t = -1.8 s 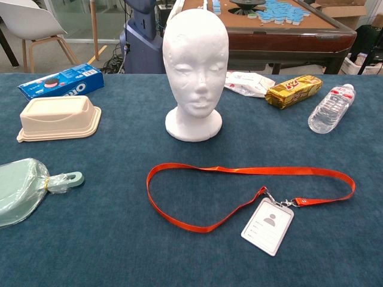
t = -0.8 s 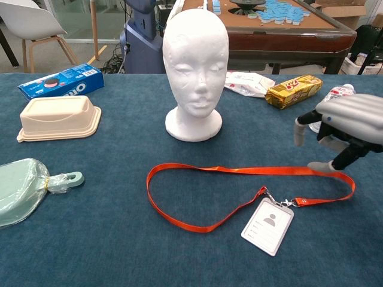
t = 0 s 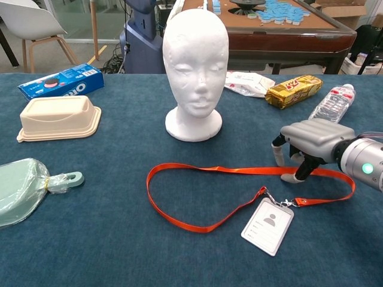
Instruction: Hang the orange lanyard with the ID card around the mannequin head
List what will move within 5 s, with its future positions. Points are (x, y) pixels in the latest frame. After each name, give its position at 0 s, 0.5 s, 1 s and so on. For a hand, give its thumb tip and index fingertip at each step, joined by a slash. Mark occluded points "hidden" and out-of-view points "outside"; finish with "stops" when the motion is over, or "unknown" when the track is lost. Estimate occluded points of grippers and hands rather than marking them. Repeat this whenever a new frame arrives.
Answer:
orange lanyard with ID card: (257, 206) (257, 206) (261, 205) (268, 205) (273, 206) stops
left robot hand: outside outside outside outside outside (47, 151)/(68, 118) (105, 159)/(111, 133) (156, 171)/(165, 164) (166, 175)/(183, 182) (170, 179)/(189, 189) (174, 184)/(189, 194)
right robot hand: (282, 177)/(281, 166) (282, 175)/(284, 168) (296, 170)/(300, 165) (327, 166)/(327, 157) (341, 163)/(327, 125) (359, 135)/(339, 66) (378, 118)/(366, 45) outside outside outside outside

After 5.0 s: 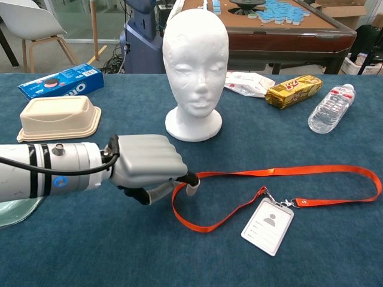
orange lanyard with ID card: (274, 206) (269, 204) (263, 203) (259, 202) stops
left robot hand: (174, 184)/(189, 194) (153, 177)/(165, 184) (131, 175)/(152, 168) (127, 176)/(154, 149) (149, 175)/(167, 143) (157, 169)/(165, 151) (157, 171)/(162, 157) (159, 170)/(161, 163) (162, 166)/(162, 162) (159, 165)/(156, 162) (155, 165)/(152, 162)

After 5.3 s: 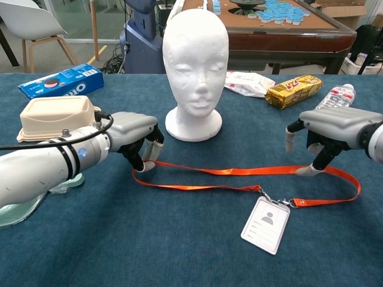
orange lanyard with ID card: (257, 202) (256, 202) (256, 203) (256, 203) (256, 204) (255, 203) (254, 198) (239, 167) (191, 112) (186, 91) (193, 88)
left robot hand: (154, 164)/(151, 161) (152, 163)/(150, 160) (151, 164)/(149, 161) (151, 165)/(149, 162) (150, 165)/(148, 162) (150, 164)/(148, 161) (150, 148)/(147, 144) (144, 76)/(141, 72) (124, 0)/(123, 0) (128, 0)/(127, 0) (141, 0)/(141, 0)
right robot hand: (297, 172)/(290, 151) (285, 179)/(280, 164) (285, 182)/(281, 169) (284, 183)/(281, 170) (284, 182)/(285, 174) (280, 177)/(284, 172) (273, 160)/(280, 157) (262, 98)/(270, 94) (254, 29)/(265, 25) (259, 8)/(268, 5) (263, 3)/(271, 0)

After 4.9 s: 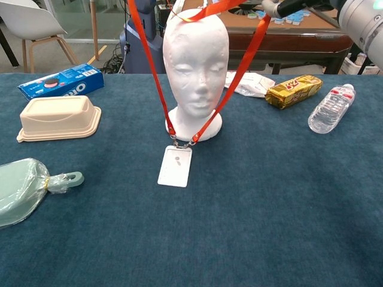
orange lanyard with ID card: (193, 88) (195, 85) (198, 86) (199, 104) (197, 133) stops
left robot hand: (139, 0)/(139, 0) (147, 0)/(147, 0) (149, 2)/(149, 0) (151, 6)/(151, 1) outside (62, 22)/(81, 0) (35, 49)/(58, 17) (6, 99)/(37, 68) (63, 134)/(95, 108) (117, 155)/(153, 128) (150, 160)/(186, 135)
right robot hand: (263, 3)/(271, 0) (263, 1)/(272, 0) (267, 9)/(274, 4) (261, 19)/(264, 7) (262, 28)/(254, 0) (291, 32)/(281, 0) (317, 38)/(308, 0) outside outside outside outside

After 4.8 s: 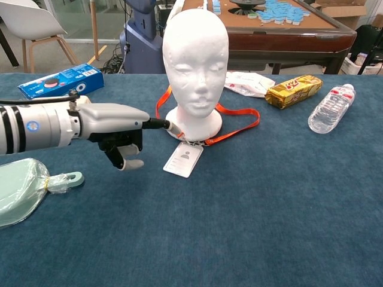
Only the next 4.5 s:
orange lanyard with ID card: (197, 135) (197, 135) (197, 136) (195, 140) (188, 153) (184, 160) (187, 161) (191, 162) stops
left robot hand: (142, 164)/(181, 134) (164, 153)/(194, 138) (163, 161)/(193, 148) (160, 170)/(191, 159) (134, 171)/(167, 163) (114, 178)/(148, 172) (112, 194)/(147, 189) (117, 198)/(154, 195) (65, 165)/(108, 141) outside

